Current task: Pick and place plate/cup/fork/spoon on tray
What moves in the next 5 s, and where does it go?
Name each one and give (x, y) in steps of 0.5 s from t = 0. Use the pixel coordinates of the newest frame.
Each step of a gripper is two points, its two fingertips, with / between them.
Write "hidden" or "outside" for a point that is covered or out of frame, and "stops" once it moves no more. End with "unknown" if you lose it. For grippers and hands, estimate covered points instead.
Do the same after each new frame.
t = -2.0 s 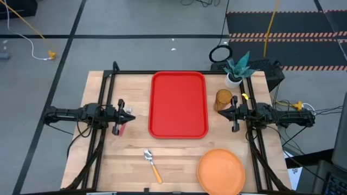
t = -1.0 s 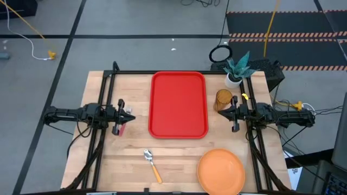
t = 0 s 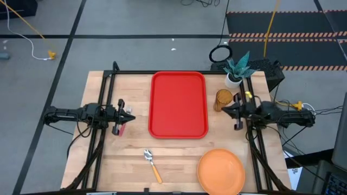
amber plastic cup: (223, 100) (223, 100) (223, 100) (223, 100) (223, 100) (223, 100) (223, 100) (222, 99) (216, 91) (210, 85) (204, 80)
robot's right gripper: (222, 108)/(222, 108) (235, 92)/(235, 92) (230, 84)/(230, 84) (226, 86)/(226, 86) (223, 93)/(223, 92) (223, 105)/(223, 99) (221, 109)/(222, 103) (221, 105)/(222, 104) (217, 97)/(217, 96) (204, 82)/(204, 82) (202, 75)/(202, 75)

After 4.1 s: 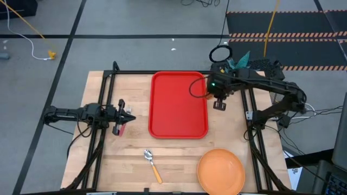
amber plastic cup: (214, 89) (208, 84) (203, 79) (198, 75) stops
robot's left gripper: (136, 118)/(136, 119) (138, 120)/(138, 121) (139, 119)/(139, 120) (139, 119)/(139, 120) (139, 119)/(139, 120) (139, 120)/(139, 120) (138, 124)/(138, 124) (133, 131)/(133, 132) (136, 130)/(136, 131) (147, 129)/(147, 130) (159, 129)/(159, 130)
robot's right gripper: (215, 94)/(215, 94) (204, 80)/(204, 79) (201, 75)/(201, 75) (198, 78)/(198, 78) (197, 79)/(197, 79) (197, 79)/(198, 76) (196, 84)/(199, 76) (206, 127)/(207, 118) (220, 168)/(220, 159) (231, 192)/(230, 184) outside/(234, 192)

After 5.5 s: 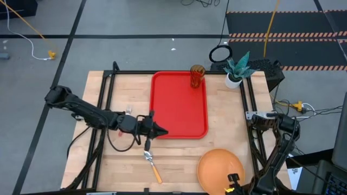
orange plate: (221, 172) (220, 172) (218, 172) (215, 166) (203, 139) (187, 117) (174, 100) (174, 97) (177, 97) stops
robot's left gripper: (169, 132)/(169, 133) (170, 134)/(170, 135) (170, 135)/(170, 136) (170, 142)/(170, 143) (166, 153)/(165, 154) (157, 161)/(157, 162) (155, 161)/(155, 162) (156, 159)/(156, 159) stops
robot's right gripper: outside outside outside (224, 193)/(224, 193) (209, 159)/(209, 159) (190, 132)/(190, 132) (177, 120)/(177, 120) (176, 117)/(176, 117) (178, 115)/(178, 115) (179, 113)/(179, 113) (178, 114)/(178, 111)

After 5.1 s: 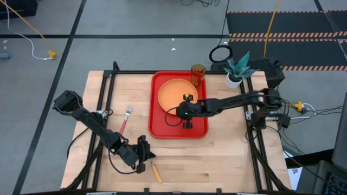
pink-handled fork: (125, 121) (125, 121) (125, 121) (125, 121) (125, 121) (126, 121) (130, 123) (137, 125) (138, 126) stops
robot's left gripper: (155, 156)/(155, 157) (139, 135)/(139, 136) (127, 121)/(127, 122) (121, 119)/(126, 121) (123, 120)/(128, 123) (126, 122)/(128, 123) (129, 122)/(130, 124) (140, 122)/(140, 122) (138, 121)/(141, 124) (138, 122)/(141, 125) (138, 125)/(138, 125)
robot's right gripper: (178, 114)/(179, 111) (187, 120)/(188, 115) (192, 121)/(193, 115) (193, 121)/(193, 116) (193, 121)/(193, 116) (193, 122)/(194, 116) (193, 122)/(194, 116) (193, 122)/(194, 116) (194, 124)/(194, 119) (194, 124)/(194, 119) (187, 128)/(187, 123)

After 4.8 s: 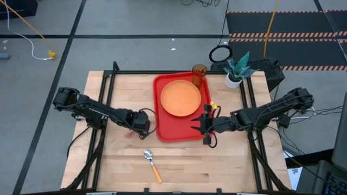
pink-handled fork: (138, 127) (137, 129) (137, 129) (137, 129) (140, 128) (149, 124) (155, 122) (156, 121) (161, 120) (168, 118) (173, 118)
robot's left gripper: (141, 125)/(142, 126) (143, 125)/(143, 125) (138, 123)/(140, 126) (138, 125)/(140, 127) (142, 127)/(142, 127) (159, 122)/(159, 122) (162, 123)/(162, 123) (162, 122)/(162, 122) (162, 122)/(162, 124) (168, 117)/(169, 124) (169, 113)/(171, 122)
robot's right gripper: (190, 126)/(190, 121) (186, 127)/(186, 122) (187, 126)/(187, 121) (187, 127)/(187, 122) (185, 126)/(185, 122) (179, 125)/(180, 120) (173, 121)/(174, 116) (166, 120)/(167, 115) (168, 118)/(168, 118) (186, 111)/(186, 111) (189, 113)/(189, 113)

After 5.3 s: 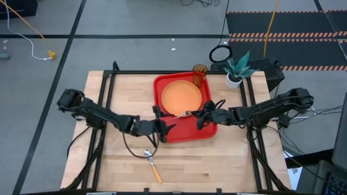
pink-handled fork: (176, 118) (177, 116) (177, 116) (178, 118) (179, 120) (181, 122) stops
robot's left gripper: (174, 115)/(176, 124) (178, 112)/(181, 120) (179, 112)/(180, 118) (181, 113)/(181, 115) (181, 116)/(182, 118) (182, 121)/(182, 123) (186, 125)/(186, 127) (186, 125)/(186, 126) (184, 123)/(184, 125) (184, 122)/(184, 125) (183, 128)/(184, 131)
robot's right gripper: (191, 112)/(191, 112) (192, 112)/(192, 112) (192, 112)/(192, 112) (192, 112)/(192, 112) (192, 112)/(192, 112) (195, 110)/(196, 107) (202, 108)/(203, 104) (202, 109)/(202, 105) stops

